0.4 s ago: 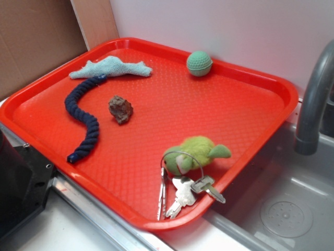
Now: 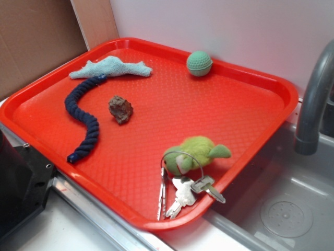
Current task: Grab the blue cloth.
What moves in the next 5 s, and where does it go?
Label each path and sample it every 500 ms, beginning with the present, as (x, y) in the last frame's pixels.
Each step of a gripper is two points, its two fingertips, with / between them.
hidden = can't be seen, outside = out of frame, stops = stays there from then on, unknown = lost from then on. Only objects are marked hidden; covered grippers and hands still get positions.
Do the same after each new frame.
light blue cloth: (111, 68) (111, 68) (111, 68) (111, 68) (111, 68) (109, 67) (109, 64) (109, 60) (97, 50) (84, 37) hidden
robot's right gripper: outside (33, 14)/(60, 26) (68, 31)/(81, 53) (89, 48)/(93, 72) (90, 48)/(93, 72) (107, 56)/(110, 77) (112, 57)/(114, 71) (112, 60)/(113, 66) (111, 61)/(112, 67) (89, 38)/(90, 43) outside

